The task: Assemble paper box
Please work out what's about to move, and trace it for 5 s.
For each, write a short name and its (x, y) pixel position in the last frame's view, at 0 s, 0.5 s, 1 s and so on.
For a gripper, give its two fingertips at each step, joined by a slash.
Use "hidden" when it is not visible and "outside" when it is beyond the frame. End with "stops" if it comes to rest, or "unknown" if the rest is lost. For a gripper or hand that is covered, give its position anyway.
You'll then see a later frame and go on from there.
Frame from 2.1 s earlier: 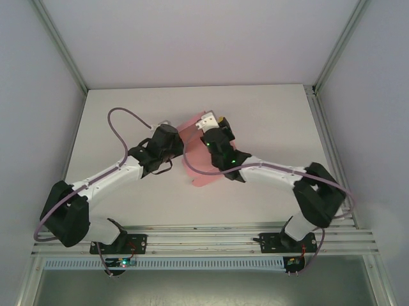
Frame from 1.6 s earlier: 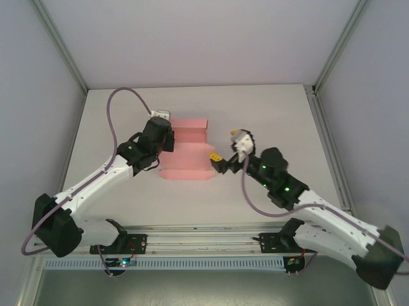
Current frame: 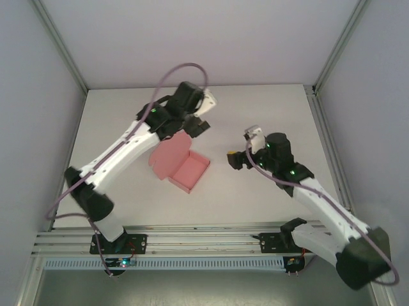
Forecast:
pink paper box: (180, 162) (180, 162) (178, 163) (190, 159) (197, 155) (198, 152) (197, 149) (201, 136) (202, 132) (203, 143) (201, 149)
robot's left gripper: (184, 100)/(201, 122) (113, 151)/(138, 144) (117, 150)/(141, 142) (138, 142)/(160, 141) (169, 146)/(179, 152) (178, 145)/(178, 145) (177, 143)/(177, 143) (183, 129)/(183, 129) (186, 124)/(187, 124) (187, 136)/(190, 136) (175, 145)/(195, 146)
robot's right gripper: (229, 151)/(248, 140) (187, 138)/(191, 121) (180, 141)/(178, 135) (199, 140)/(199, 140) (214, 139)/(214, 138) (215, 138)/(215, 136) (216, 136)/(216, 136) (217, 123)/(217, 123) (217, 123)/(217, 123) (220, 136)/(220, 136) (218, 144)/(218, 144)

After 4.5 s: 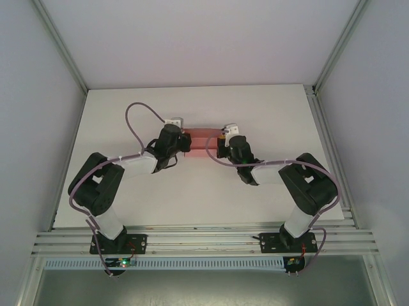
pink paper box: (203, 143) (201, 149) (200, 156) (199, 160) (198, 160) (199, 162) (201, 161) (204, 162) (205, 159) (206, 156) (207, 154)
robot's left gripper: (187, 136)/(190, 136) (174, 145)/(195, 146) (157, 140)/(178, 136) (163, 154)/(183, 145) (170, 163)/(186, 156) (178, 164)/(188, 159) (185, 160)/(191, 158) (187, 161)/(189, 159) (185, 162)/(186, 161) (185, 162)/(186, 161) (197, 134)/(213, 153)
robot's right gripper: (220, 136)/(220, 136) (218, 144)/(218, 144) (216, 147)/(216, 147) (215, 151)/(215, 151) (211, 160)/(218, 156) (213, 177)/(231, 163) (226, 165)/(246, 157) (221, 154)/(237, 152) (213, 155)/(226, 156) (208, 153)/(213, 156) (214, 144)/(218, 147)

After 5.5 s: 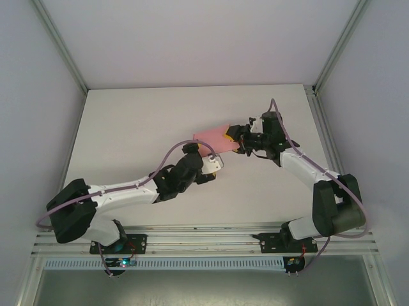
pink paper box: (216, 140) (218, 145) (216, 149) (203, 156) (200, 170) (200, 172) (199, 171) (196, 170) (194, 169) (194, 172) (194, 174)
robot's left gripper: (202, 145)/(213, 166) (203, 145)/(211, 160) (205, 152)/(209, 160) (193, 157)/(197, 166) (190, 168)/(192, 177) (192, 170)/(193, 178) (191, 169)/(193, 177) (188, 168)/(191, 176) (187, 167)/(190, 175) (187, 166)/(190, 175) (191, 152)/(200, 172)
robot's right gripper: (223, 134)/(226, 141) (224, 139)/(226, 147) (224, 139)/(228, 150) (249, 124)/(270, 127) (217, 159)/(228, 148) (216, 159)/(220, 154) (217, 158)/(217, 158) (211, 155)/(212, 155) (210, 155)/(210, 154) (211, 157)/(211, 157) (211, 161)/(211, 161)

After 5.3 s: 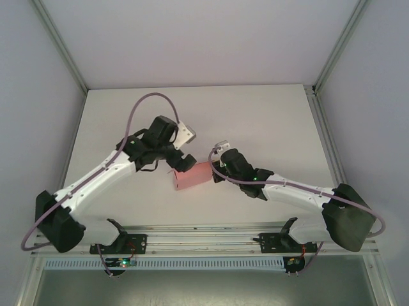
robot's left gripper: (176, 143)/(193, 160) (162, 166)/(177, 173) (170, 171)/(176, 173) (174, 171)/(174, 171) (174, 167)/(174, 167) (174, 164)/(174, 164) (172, 166)/(172, 166) (174, 169)/(174, 169) (177, 171)/(177, 171) (176, 178)/(180, 178) (159, 182)/(177, 174)

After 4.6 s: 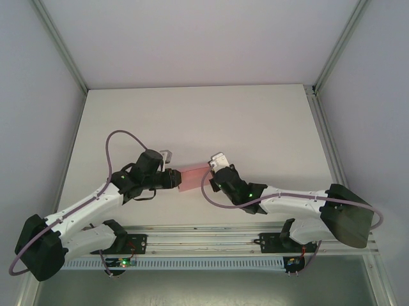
robot's left gripper: (176, 178)/(181, 178) (158, 179)/(174, 169) (169, 179)/(180, 166) (174, 176)/(181, 170) (176, 174)/(182, 170) (177, 174)/(182, 171) (177, 174)/(181, 171) (176, 173)/(180, 171) (180, 169)/(184, 167) (169, 165)/(187, 162) (134, 159)/(157, 151)
robot's right gripper: (214, 167)/(214, 167) (213, 168)/(213, 168) (211, 168)/(212, 168) (211, 168)/(211, 168) (207, 175)/(222, 164) (210, 167)/(222, 162) (210, 166)/(215, 164) (210, 165)/(212, 164) (212, 163)/(215, 161) (207, 163)/(222, 155) (196, 185)/(194, 160)

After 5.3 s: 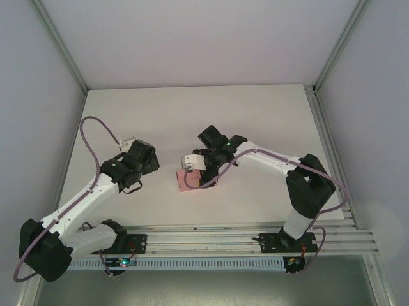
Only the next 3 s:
pink paper box: (197, 178) (199, 173) (202, 167) (204, 161) stops
robot's left gripper: (128, 166)/(151, 159) (125, 170)/(148, 162) (123, 173)/(146, 164) (124, 172)/(147, 164) (108, 156)/(130, 149) (119, 148)/(140, 146) (121, 144)/(142, 143)
robot's right gripper: (197, 182)/(193, 162) (197, 167)/(196, 159) (202, 156)/(202, 147) (204, 173)/(207, 149) (269, 136)/(293, 136) (265, 140)/(287, 139) (268, 137)/(290, 137)

